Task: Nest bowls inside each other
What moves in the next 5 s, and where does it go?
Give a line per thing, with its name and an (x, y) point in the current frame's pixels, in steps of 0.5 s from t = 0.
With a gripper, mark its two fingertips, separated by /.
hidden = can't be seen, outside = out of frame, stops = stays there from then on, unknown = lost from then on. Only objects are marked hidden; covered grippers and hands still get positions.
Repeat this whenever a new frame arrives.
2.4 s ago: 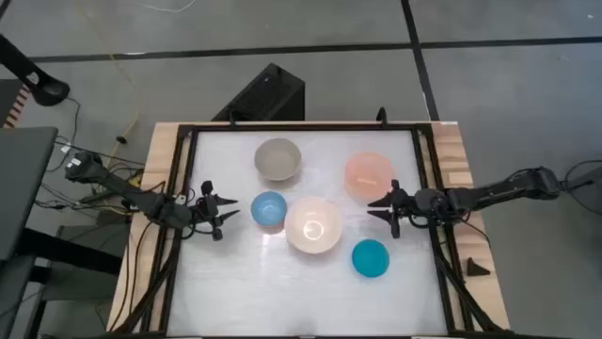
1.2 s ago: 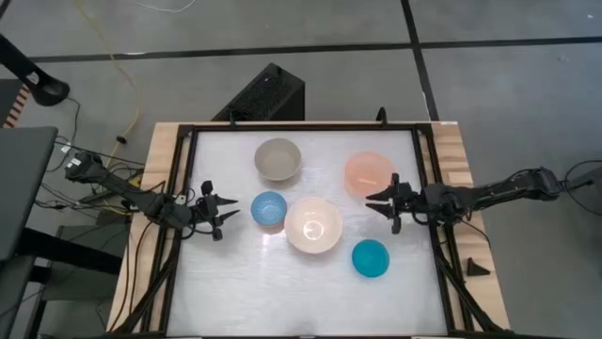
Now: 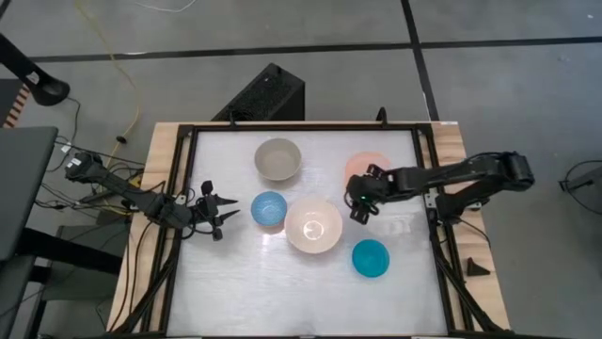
translucent pink bowl: (370, 176) (369, 174) (357, 174) (323, 193) (313, 212) (312, 222) stops
right gripper: (359, 184)/(351, 199) (356, 189)/(353, 193) (346, 191)/(344, 195) (319, 217)/(318, 222) (313, 235)/(313, 240) (313, 243)/(313, 248) (314, 242)/(314, 251) (313, 233)/(311, 252) (312, 242)/(311, 259) (314, 248)/(312, 255) (316, 236)/(314, 248)

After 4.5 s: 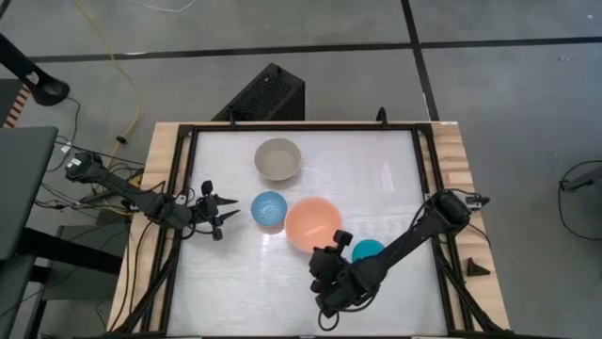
grey bowl: (277, 159) (277, 159) (277, 159) (277, 159) (277, 159) (277, 159) (277, 159) (277, 158) (278, 152) (279, 136) (289, 156)
right gripper: (314, 248)/(312, 255) (316, 236)/(314, 248) (327, 213)/(325, 217) (322, 199)/(321, 203) (317, 186)/(316, 189) (298, 169)/(298, 179) (284, 165)/(285, 179) (280, 172)/(281, 179) (279, 167)/(280, 172) (278, 153)/(279, 158) (296, 175)/(295, 179)

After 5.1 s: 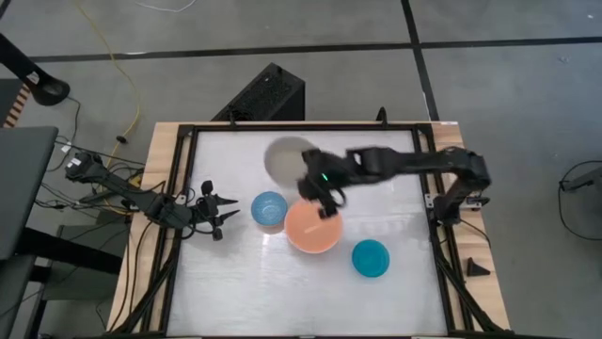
grey bowl: (292, 162) (320, 208) (318, 213) (315, 217) (313, 221) stops
right gripper: (300, 181)/(299, 186) (329, 232)/(328, 235) (327, 234)/(326, 238) (325, 237)/(324, 240) (323, 239)/(322, 243) (321, 238)/(322, 243) (320, 238)/(323, 244) (319, 238)/(324, 244) (321, 241)/(324, 245) (323, 241)/(326, 245) (342, 247)/(344, 255)

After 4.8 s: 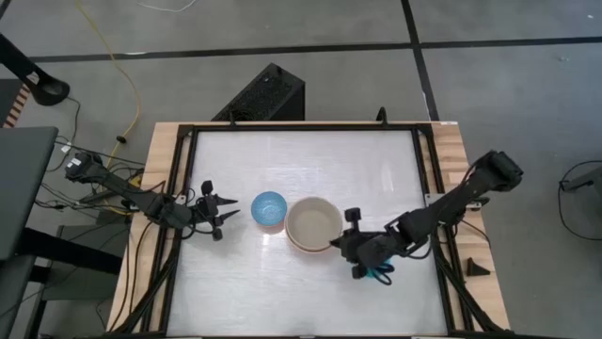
teal bowl: (371, 258) (371, 258) (374, 255) (378, 253) (364, 243) (338, 230) (312, 217) (314, 220) stops
right gripper: (329, 242)/(332, 245) (360, 254)/(361, 269) (365, 259)/(366, 269) (370, 263)/(371, 269) (358, 257)/(358, 262) (334, 244)/(335, 249) (310, 232)/(311, 236) (313, 234)/(314, 239) (315, 235)/(316, 240) (311, 230)/(314, 239) (296, 212)/(298, 222)

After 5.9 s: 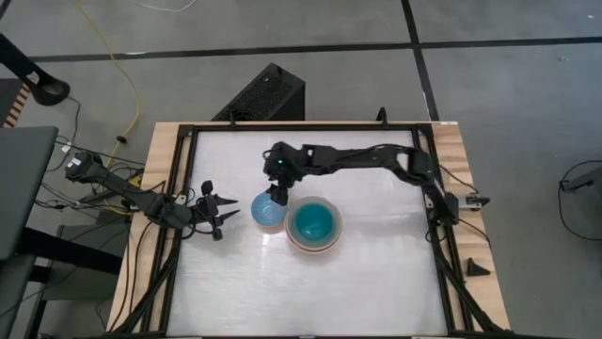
light blue bowl: (269, 209) (269, 209) (270, 209) (270, 205) (274, 188) (322, 218) (317, 218) stops
right gripper: (270, 179)/(269, 192) (272, 185)/(272, 195) (274, 191)/(274, 197) (274, 188)/(274, 193) (277, 169)/(275, 175) (320, 195)/(317, 201) (318, 196)/(316, 202) (317, 198)/(315, 203) (317, 199)/(315, 206) (318, 200)/(315, 209) (313, 192)/(308, 203)

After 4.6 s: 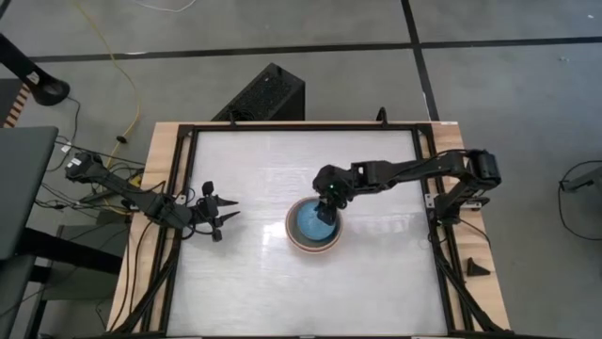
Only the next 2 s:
right gripper: (318, 201)/(315, 209) (310, 191)/(304, 203) (302, 192)/(294, 204) (313, 202)/(309, 214) (341, 217)/(344, 233)

